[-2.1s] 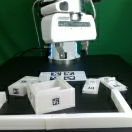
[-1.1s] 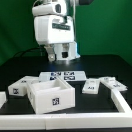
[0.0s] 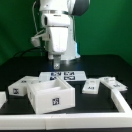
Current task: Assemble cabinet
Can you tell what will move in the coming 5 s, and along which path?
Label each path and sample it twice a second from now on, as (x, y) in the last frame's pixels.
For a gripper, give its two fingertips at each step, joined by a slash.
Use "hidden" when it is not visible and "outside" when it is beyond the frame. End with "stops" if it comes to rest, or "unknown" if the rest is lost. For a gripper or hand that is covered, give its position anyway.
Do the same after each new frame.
white cabinet body: (51, 95) (51, 95) (51, 95) (51, 95) (51, 95) (50, 95) (52, 95) (62, 96) (79, 99) (90, 101) (93, 103)
white cabinet door with handle: (92, 86) (92, 86) (92, 86) (92, 86) (92, 86) (92, 86) (92, 86) (93, 86) (94, 86) stops
gripper: (56, 68)/(51, 65) (54, 70)/(49, 66) (54, 79)/(49, 73) (54, 87)/(49, 79) (53, 89)/(50, 82) (52, 86)/(51, 85) (51, 86)/(51, 85) (62, 86)/(62, 86) (84, 89)/(84, 88) (95, 91)/(95, 90) (96, 92)/(95, 91)

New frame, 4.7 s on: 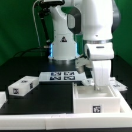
white cabinet door with handle: (112, 84) (112, 84) (112, 84) (112, 84) (112, 84) (112, 84) (112, 84) (112, 84) (112, 84) (112, 83) (105, 80)
gripper: (98, 91)/(98, 91) (96, 92)/(95, 91) (95, 93)/(90, 85) (99, 78)/(93, 72) (110, 77)/(101, 72) (110, 77)/(101, 73) (117, 81)/(106, 75) (116, 84)/(107, 78) (112, 83)/(109, 81) (111, 82)/(110, 81) (101, 71)/(100, 71)

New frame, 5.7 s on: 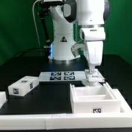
white cabinet door with handle: (94, 75) (94, 77) (96, 77) (95, 78) (95, 78) (95, 79) (97, 79) (98, 79) stops
gripper: (92, 73)/(91, 72) (93, 74)/(92, 74) (94, 75)/(94, 74) (94, 75)/(93, 74) (93, 75)/(93, 75) (93, 76)/(93, 75) (94, 76)/(94, 76) (96, 76)/(96, 76) (97, 76)/(97, 75) (97, 76)/(97, 75) (98, 76)/(98, 75)

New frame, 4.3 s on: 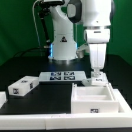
white cabinet body: (93, 103) (93, 103) (93, 103) (93, 103) (93, 103) (93, 103) (95, 104) (97, 104) (98, 104) stops
white cabinet door with handle: (99, 79) (99, 79) (99, 80) (99, 81) (99, 82) (99, 83) (101, 88) (104, 92) (106, 93) stops
gripper: (97, 76)/(97, 75) (98, 76)/(98, 75) (98, 76)/(98, 75) (97, 78)/(97, 78) (96, 80)/(96, 79) (96, 80)/(96, 80) (99, 85)/(98, 84) (102, 90)/(102, 90) (104, 91)/(103, 90) (106, 91)/(103, 87) (104, 77)/(99, 71)

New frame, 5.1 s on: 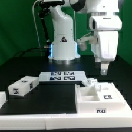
white cabinet door with handle: (94, 86) (94, 86) (94, 86) (94, 86) (94, 86) (94, 86) (93, 86) (93, 86) (91, 82) (87, 78) (84, 77)
gripper: (104, 73)/(99, 67) (101, 73)/(94, 68) (101, 76)/(93, 71) (102, 78)/(91, 72) (99, 81)/(89, 75) (99, 86)/(90, 78) (95, 85)/(91, 81) (93, 84)/(92, 83) (91, 80)/(91, 79) (85, 75)/(85, 74) (87, 78)/(87, 77)

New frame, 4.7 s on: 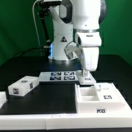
white cabinet door with handle: (85, 78) (84, 77) (82, 77) (83, 75) (83, 76) (83, 76) (82, 77) (81, 78) (83, 79) (83, 79) (82, 80)
gripper: (85, 75)/(84, 75) (85, 79)/(85, 78) (82, 74)/(82, 74) (82, 73)/(82, 72) (83, 73)/(83, 72) (85, 73)/(85, 73) (84, 74)/(83, 74) (80, 76)/(80, 76) (82, 77)/(82, 76) (82, 77)/(82, 77) (81, 78)/(81, 77)

